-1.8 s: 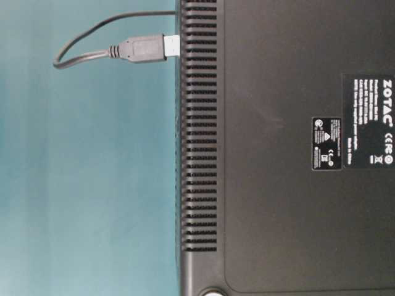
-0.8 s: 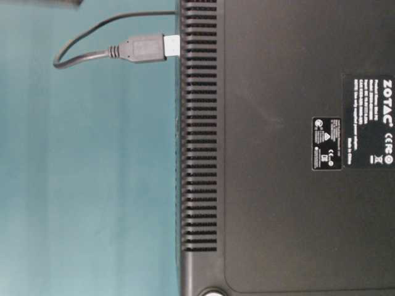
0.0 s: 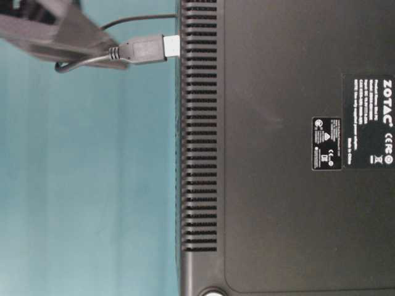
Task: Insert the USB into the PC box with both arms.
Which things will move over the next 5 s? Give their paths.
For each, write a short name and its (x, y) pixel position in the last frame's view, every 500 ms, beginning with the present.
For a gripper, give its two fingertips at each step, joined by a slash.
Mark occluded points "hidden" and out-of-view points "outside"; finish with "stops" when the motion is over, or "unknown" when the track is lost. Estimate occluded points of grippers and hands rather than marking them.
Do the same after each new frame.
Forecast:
black USB cable plug: (147, 49) (147, 49) (147, 49) (147, 50) (108, 73) (70, 97) (128, 131) (141, 128) stops
black robot gripper: (107, 44)/(126, 65) (125, 50)/(134, 66) (140, 38)/(141, 50) (144, 42)/(142, 48) (102, 68)/(101, 73) (62, 95)/(62, 97) (121, 130)/(120, 131) (135, 126)/(134, 128) stops

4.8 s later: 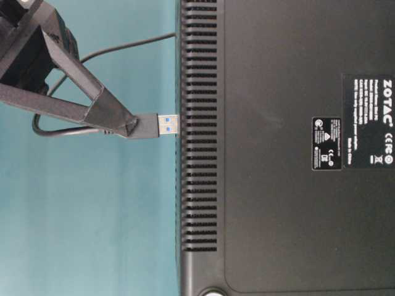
black USB cable plug: (142, 126) (143, 127) (144, 131) (150, 128) (152, 127) (153, 130) stops
black robot gripper: (135, 125)/(134, 127) (137, 127)/(136, 129) (141, 130)/(139, 131) (145, 127)/(143, 128) (146, 125)/(144, 127) (148, 130)/(146, 131) (149, 128)/(147, 130) (136, 133)/(137, 131) (123, 138)/(126, 132) (127, 133)/(129, 131) (130, 131)/(132, 131)

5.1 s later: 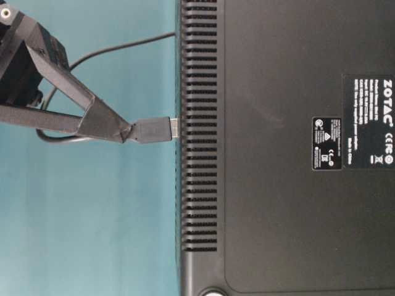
black robot gripper: (131, 131)/(132, 131) (131, 127)/(133, 128) (135, 127)/(136, 128) (136, 127)/(138, 128) (137, 127)/(138, 127) (140, 122)/(138, 122) (136, 102)/(129, 102) (83, 75)/(79, 75) (47, 35)/(43, 38) outside outside

